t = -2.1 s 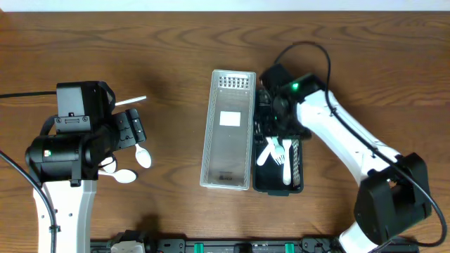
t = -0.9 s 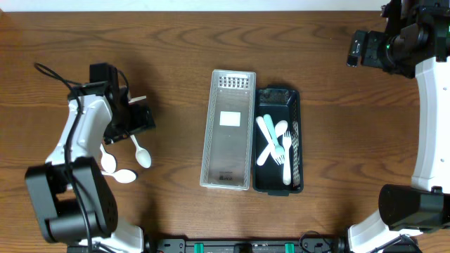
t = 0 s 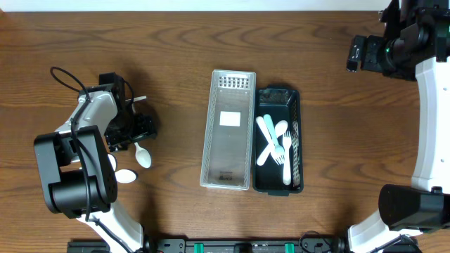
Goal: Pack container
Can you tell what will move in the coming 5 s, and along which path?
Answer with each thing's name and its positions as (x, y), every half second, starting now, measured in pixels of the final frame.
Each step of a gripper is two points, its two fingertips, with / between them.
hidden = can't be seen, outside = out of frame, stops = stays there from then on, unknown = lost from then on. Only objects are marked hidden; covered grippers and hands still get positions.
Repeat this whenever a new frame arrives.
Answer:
white plastic spoon: (136, 141) (136, 141) (136, 142) (138, 137) (161, 129) (213, 129) (223, 134) stops
robot's left gripper: (127, 146)/(153, 136) (127, 147)/(149, 139) (134, 145)/(142, 142) (135, 146)/(136, 145) (171, 111)/(172, 111) (223, 123)/(224, 123) (215, 128)/(233, 134) (171, 93)/(196, 98) (73, 119)/(97, 107) (84, 151)/(104, 136) (93, 155)/(113, 141)

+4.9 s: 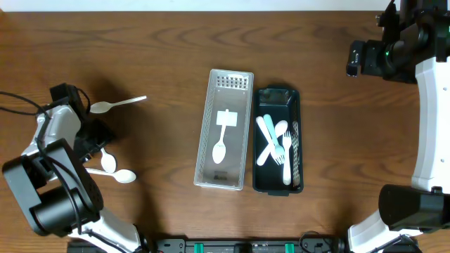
white plastic spoon: (103, 149) (103, 149) (107, 147) (111, 143) (135, 131) (179, 139) (224, 148) (225, 151) stops
robot's left gripper: (91, 155)/(110, 141) (95, 152)/(114, 139) (104, 146)/(108, 144) (106, 147)/(107, 146) (151, 111)/(152, 111) (225, 132)/(226, 132) (213, 134)/(231, 139) (141, 100)/(164, 96) (75, 162)/(87, 127) (100, 188)/(107, 156) (106, 186)/(113, 155)

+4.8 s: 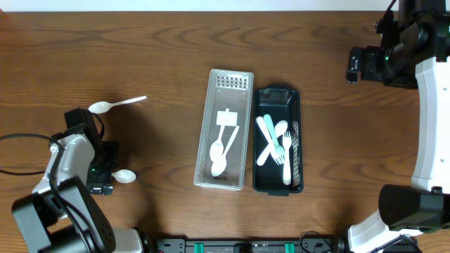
white plastic spoon: (108, 175) (108, 175) (108, 175) (109, 172) (110, 167) (119, 162) (160, 144) (198, 132) (221, 145) (220, 150) (220, 150)
robot's left gripper: (105, 189)/(112, 158) (104, 180)/(113, 150) (107, 179)/(115, 149) (112, 170)/(115, 159) (113, 166)/(114, 163) (115, 168)/(115, 167) (130, 125)/(131, 125) (211, 124)/(212, 124) (216, 131)/(228, 134) (191, 83)/(209, 86) (99, 60)/(119, 50)

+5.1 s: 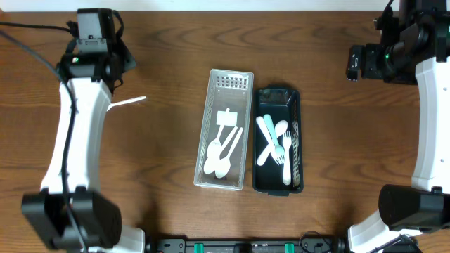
white plastic spoon: (117, 105) (117, 105) (117, 105) (118, 106) (118, 108) (121, 106) (138, 98) (175, 114) (212, 129) (228, 136) (228, 136)
robot's left gripper: (104, 65)/(120, 57) (118, 92)/(125, 78) (119, 109)/(118, 93) (117, 106)/(117, 98) (118, 108)/(118, 104) (119, 108)/(119, 107) (145, 80)/(145, 79) (213, 101)/(213, 102) (224, 127)/(226, 127) (207, 114)/(223, 121) (138, 46)/(176, 48)
robot's right gripper: (347, 70)/(388, 74) (347, 71)/(388, 74) (347, 71)/(388, 76) (347, 72)/(388, 78) (347, 76)/(388, 81) (347, 76)/(388, 81) (348, 70)/(389, 75) (348, 71)/(390, 75) (348, 74)/(389, 77) (348, 72)/(390, 75) (323, 15)/(364, 13)

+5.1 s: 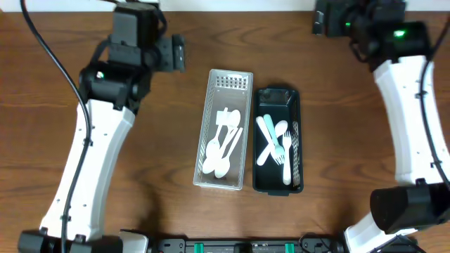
robot's left gripper: (132, 37)/(174, 39) (119, 43)/(158, 47) (118, 87)/(158, 91) (111, 137)/(154, 141) (116, 150)/(157, 154) (122, 176)/(160, 181) (123, 179)/(160, 184) (123, 179)/(160, 185) (123, 179)/(160, 185) (120, 179)/(158, 184) (121, 141)/(160, 143)
robot's right gripper: (311, 9)/(351, 6) (316, 35)/(354, 31) (344, 80)/(388, 81) (336, 153)/(376, 153) (333, 173)/(372, 172) (334, 173)/(373, 172) (332, 151)/(374, 148) (320, 143)/(359, 137) stops

